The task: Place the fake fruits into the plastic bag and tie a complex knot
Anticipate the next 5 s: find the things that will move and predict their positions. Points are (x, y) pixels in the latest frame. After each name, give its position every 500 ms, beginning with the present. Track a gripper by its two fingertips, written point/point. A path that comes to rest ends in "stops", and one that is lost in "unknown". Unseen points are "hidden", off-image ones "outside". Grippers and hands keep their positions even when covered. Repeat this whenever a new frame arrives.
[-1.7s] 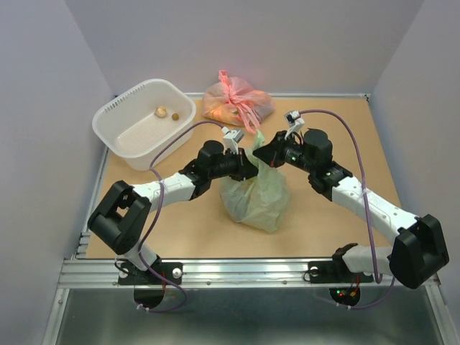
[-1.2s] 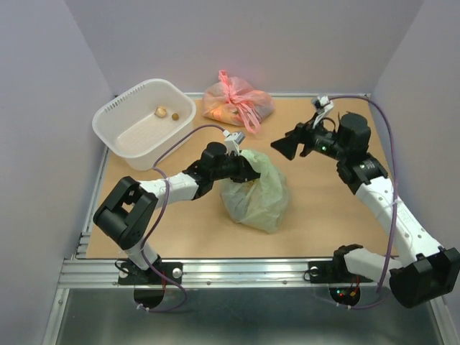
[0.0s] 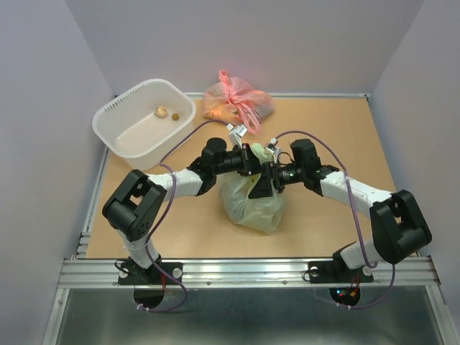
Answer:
light green plastic bag: (253, 193) (254, 194) (253, 196) (253, 198) (257, 196) (257, 197) (254, 199) (254, 200) (253, 201) (253, 198) (249, 203)
robot's left gripper: (269, 167)/(269, 167) (268, 167)/(268, 167) (261, 179)/(261, 179) (277, 180)/(277, 180) (282, 171)/(282, 171) (280, 175)/(280, 175) (280, 178)/(280, 178) (280, 174)/(280, 174) (277, 171)/(277, 171) (269, 172)/(269, 172) (272, 185)/(272, 185)
robot's right gripper: (248, 196)/(255, 193) (268, 185)/(272, 183) (268, 189)/(268, 189) (260, 204)/(260, 204) (269, 189)/(273, 186) (279, 163)/(282, 162) (271, 183)/(275, 180) (267, 189)/(268, 188) (259, 194)/(262, 190) (257, 178)/(257, 177) (249, 190)/(250, 188)

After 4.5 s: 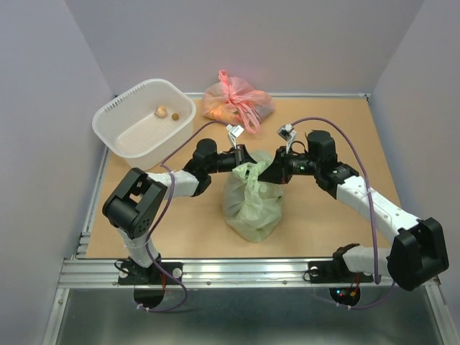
robot's left gripper: (269, 172)/(269, 172) (272, 185)/(272, 185) (271, 181)/(271, 181) (271, 182)/(271, 182) (272, 186)/(272, 186) (276, 190)/(276, 190) (277, 186)/(277, 186) (277, 184)/(277, 184) (278, 186)/(278, 186) (279, 190)/(279, 190) (279, 192)/(279, 192)
robot's right gripper: (257, 178)/(257, 177) (249, 190)/(250, 188) (267, 177)/(272, 172) (276, 177)/(282, 176) (272, 174)/(272, 174) (263, 175)/(263, 175) (269, 181)/(280, 178) (287, 179)/(290, 181) (271, 186)/(277, 189) (259, 179)/(264, 182) (255, 181)/(262, 183)

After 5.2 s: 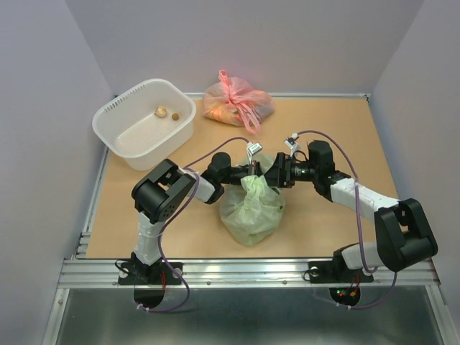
robot's left gripper: (280, 193)/(280, 193) (285, 198)/(285, 198) (285, 198)/(285, 198) (285, 197)/(285, 197) (285, 196)/(285, 196) (285, 195)/(285, 195) (286, 195)/(286, 195) (285, 196)/(285, 196) (282, 195)/(282, 195) (285, 195)/(285, 195) (274, 182)/(276, 183)
robot's right gripper: (255, 182)/(263, 184) (267, 187)/(276, 186) (285, 182)/(293, 185) (292, 188)/(294, 189) (291, 190)/(292, 192) (285, 192)/(287, 194) (284, 191)/(285, 193) stops

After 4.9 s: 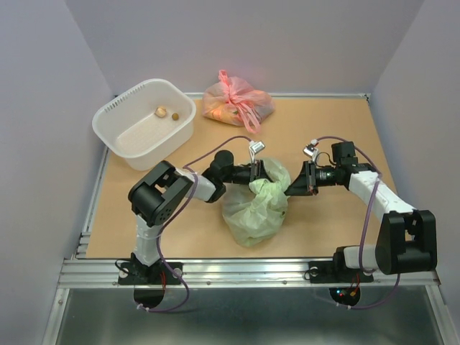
light green plastic bag: (256, 203) (256, 200) (256, 200) (256, 199) (256, 194) (259, 192) (260, 192) (259, 193) (260, 191) (263, 186) (268, 176)
robot's left gripper: (281, 192)/(282, 191) (239, 158)/(244, 162) (251, 172)/(257, 180) (257, 181)/(257, 181) (229, 162)/(229, 162) (220, 161)/(221, 162) (214, 144)/(227, 160) (230, 156)/(237, 177) (235, 160)/(240, 177) (229, 169)/(229, 169) (216, 152)/(216, 152)
robot's right gripper: (283, 193)/(283, 193) (282, 187)/(282, 187) (282, 187)/(282, 187) (283, 186)/(283, 186) (294, 182)/(294, 182) (302, 178)/(302, 178) (296, 175)/(307, 164) (292, 186)/(300, 172) (291, 186)/(294, 181) (294, 179)/(294, 179) (307, 165)/(307, 165)

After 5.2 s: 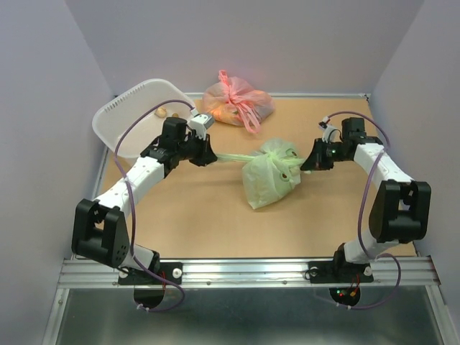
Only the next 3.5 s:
light green plastic bag: (270, 172) (265, 170) (254, 164) (246, 162) (248, 167) stops
robot's left gripper: (214, 157)/(214, 157) (206, 148)/(206, 148) (193, 145)/(193, 145) (185, 140)/(185, 140) (199, 149)/(203, 151) (187, 117)/(207, 129) (186, 111)/(207, 121) (193, 145)/(214, 153)
robot's right gripper: (305, 170)/(305, 170) (305, 160)/(305, 160) (294, 159)/(294, 159) (284, 151)/(284, 151) (284, 157)/(288, 156) (285, 149)/(301, 142) (279, 137)/(294, 137) (283, 156)/(300, 155)

